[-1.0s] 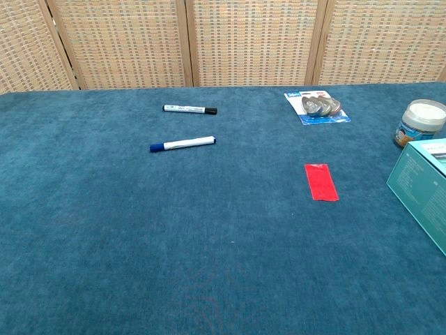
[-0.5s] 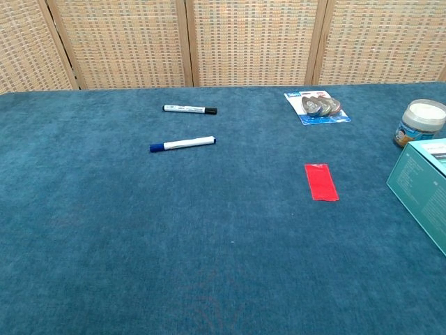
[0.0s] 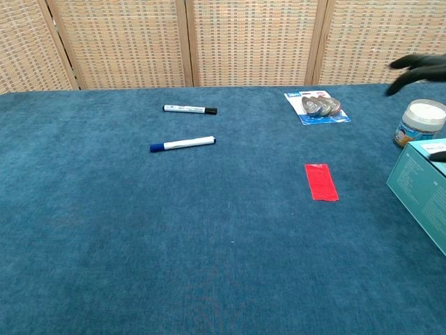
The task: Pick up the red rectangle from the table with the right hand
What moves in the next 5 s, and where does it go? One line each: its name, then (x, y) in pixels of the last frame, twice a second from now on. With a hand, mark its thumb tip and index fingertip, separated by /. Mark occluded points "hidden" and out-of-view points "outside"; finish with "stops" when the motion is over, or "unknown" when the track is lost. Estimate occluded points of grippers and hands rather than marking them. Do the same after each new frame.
right robot hand: (429, 158)/(387, 94) (343, 191)/(321, 162) (327, 201)/(308, 175) (321, 203)/(304, 179) (319, 201)/(304, 180) (322, 170)/(310, 146) (327, 181)/(313, 157) (327, 198)/(313, 176) (325, 202)/(315, 182) (325, 198)/(320, 184) (325, 194)/(327, 187)

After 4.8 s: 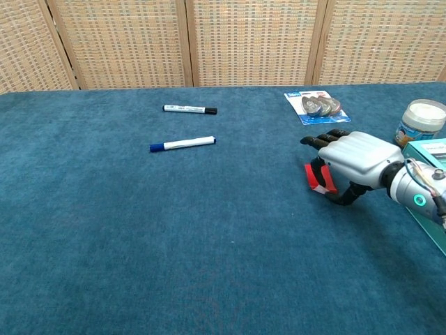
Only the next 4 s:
red rectangular tape strip: (321, 179) (320, 178) (320, 178) (320, 176) (322, 171) (328, 158) (345, 136) (358, 114) (410, 91)
right robot hand: (325, 195)/(324, 186) (325, 194)/(330, 190) (325, 191)/(330, 187) (325, 180)/(330, 177) (328, 167)/(333, 163) (339, 148)/(346, 144) (360, 122)/(367, 119) (373, 100)/(366, 57) outside

